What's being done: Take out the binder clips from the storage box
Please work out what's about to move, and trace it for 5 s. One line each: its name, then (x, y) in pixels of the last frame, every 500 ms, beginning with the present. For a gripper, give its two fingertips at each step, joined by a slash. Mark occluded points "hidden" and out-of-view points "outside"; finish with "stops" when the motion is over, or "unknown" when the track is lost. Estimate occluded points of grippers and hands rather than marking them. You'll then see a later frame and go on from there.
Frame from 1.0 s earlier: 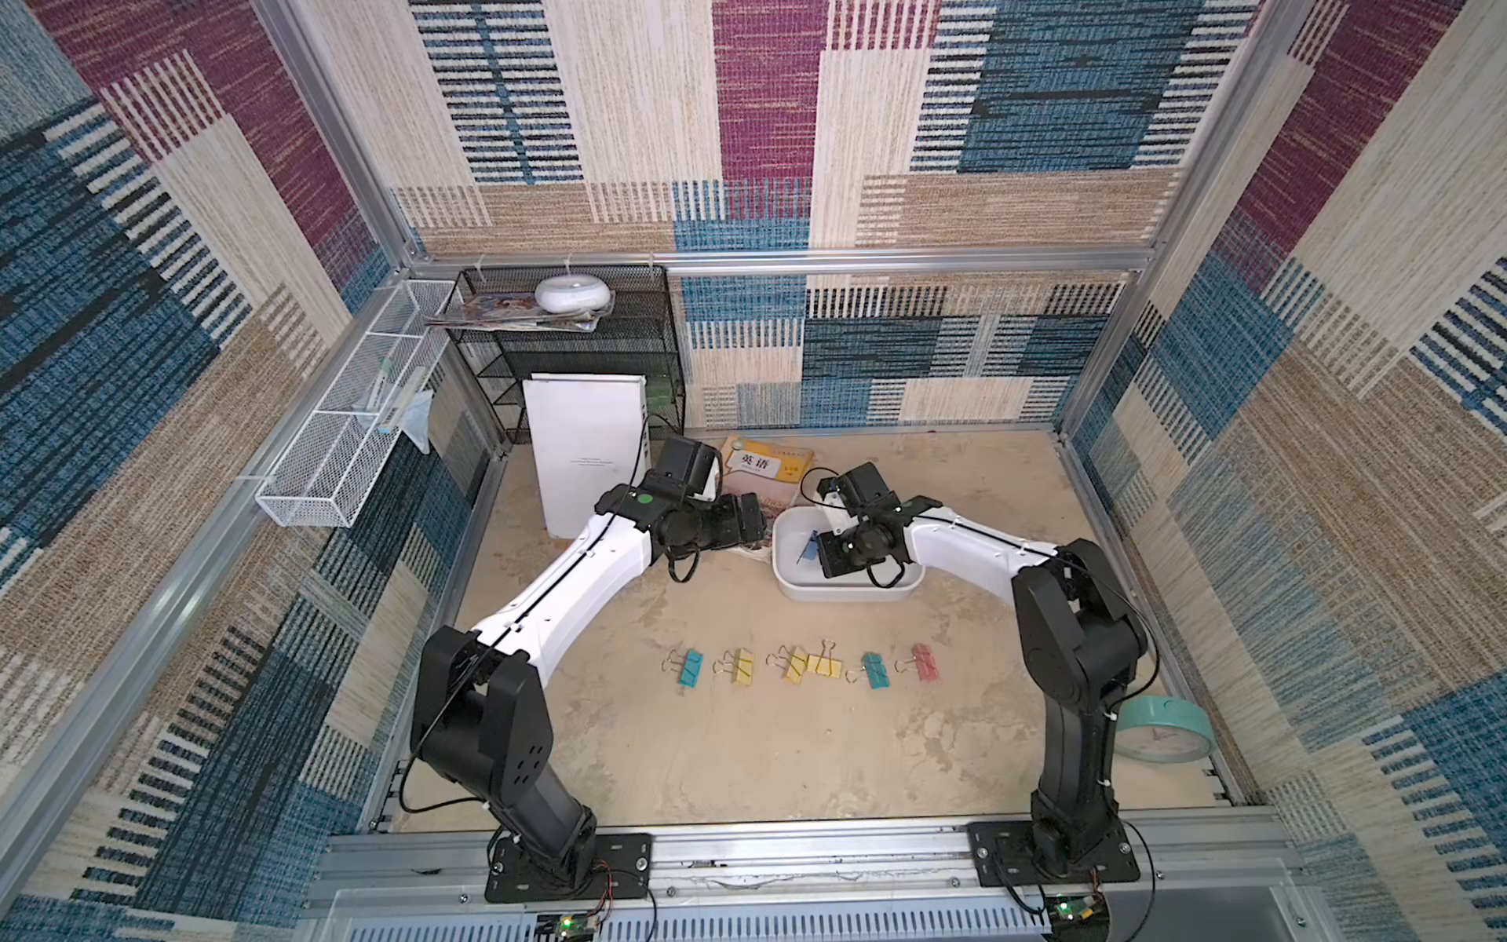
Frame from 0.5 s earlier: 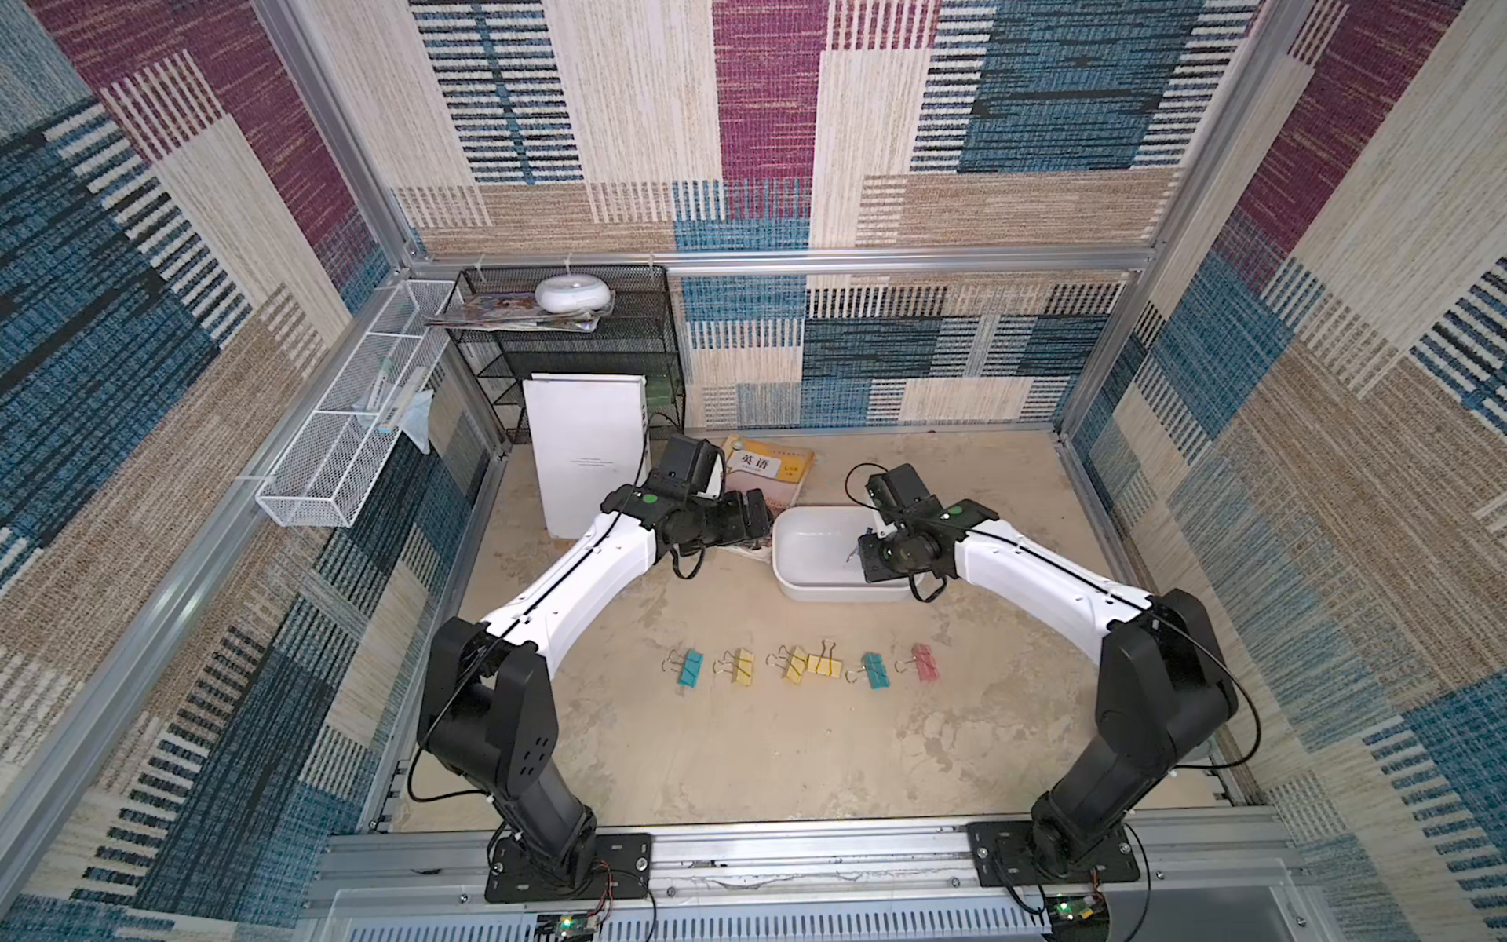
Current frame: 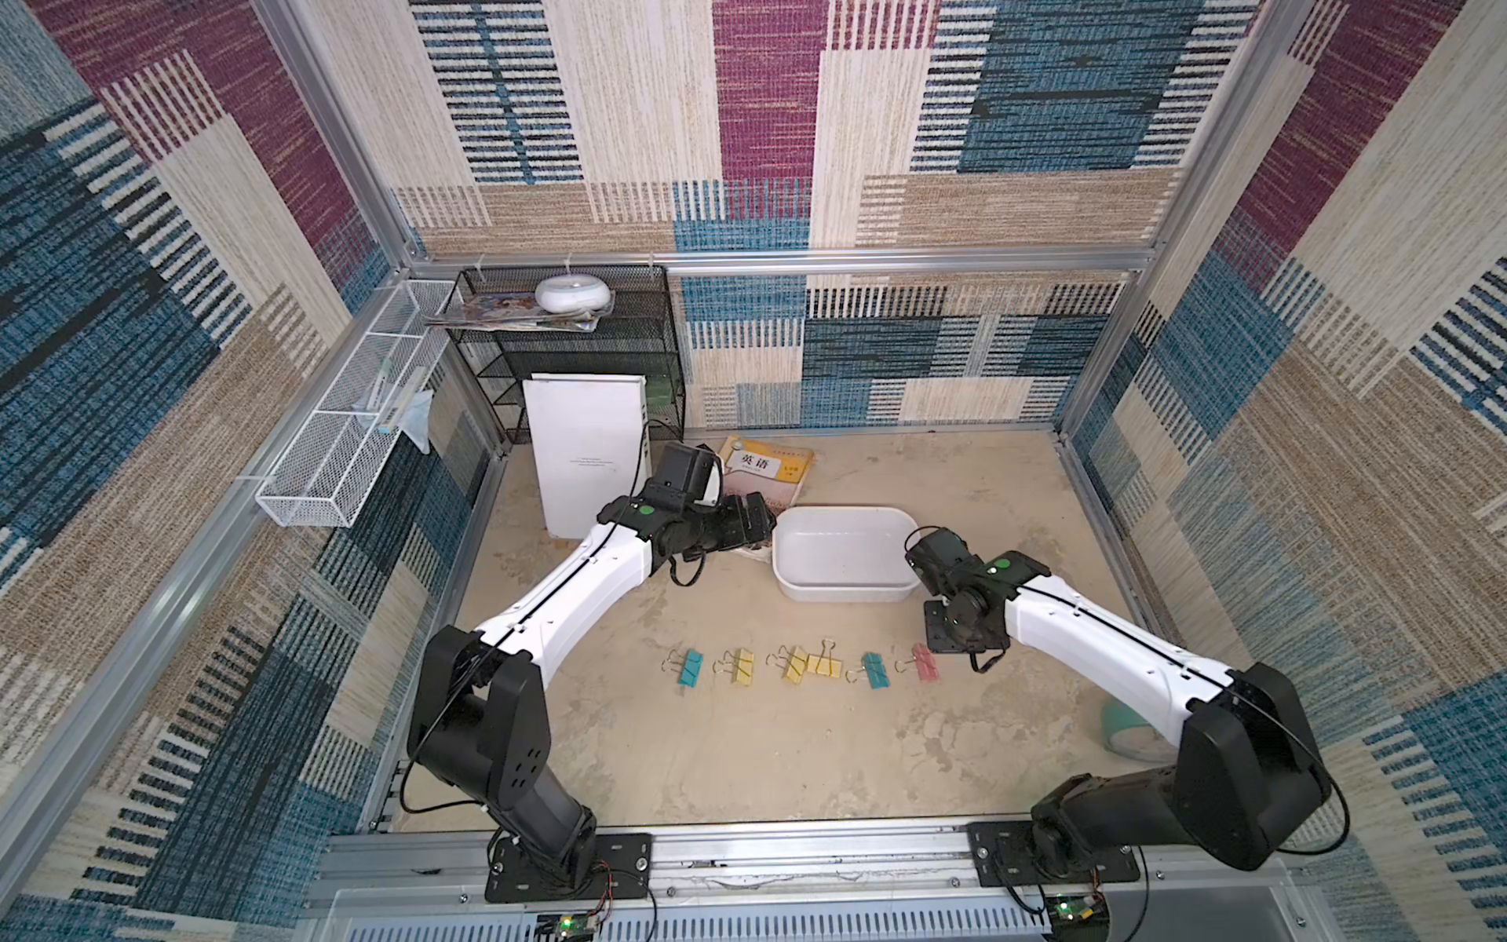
robot's left gripper: (723, 537)/(774, 521) (719, 536)/(771, 520) (714, 539)/(766, 525) (712, 539)/(765, 525) (706, 532)/(760, 518) (622, 529)/(682, 507) (539, 574)/(598, 555) (547, 545)/(608, 532) (557, 582)/(616, 574) stops
robot's right gripper: (956, 637)/(959, 637) (981, 667)/(985, 667) (988, 692)/(991, 692) (967, 678)/(984, 679) (943, 637)/(975, 639) (954, 562)/(1022, 571) (1002, 555)/(1068, 572) (1002, 552)/(1066, 565) (992, 551)/(1055, 560) stops

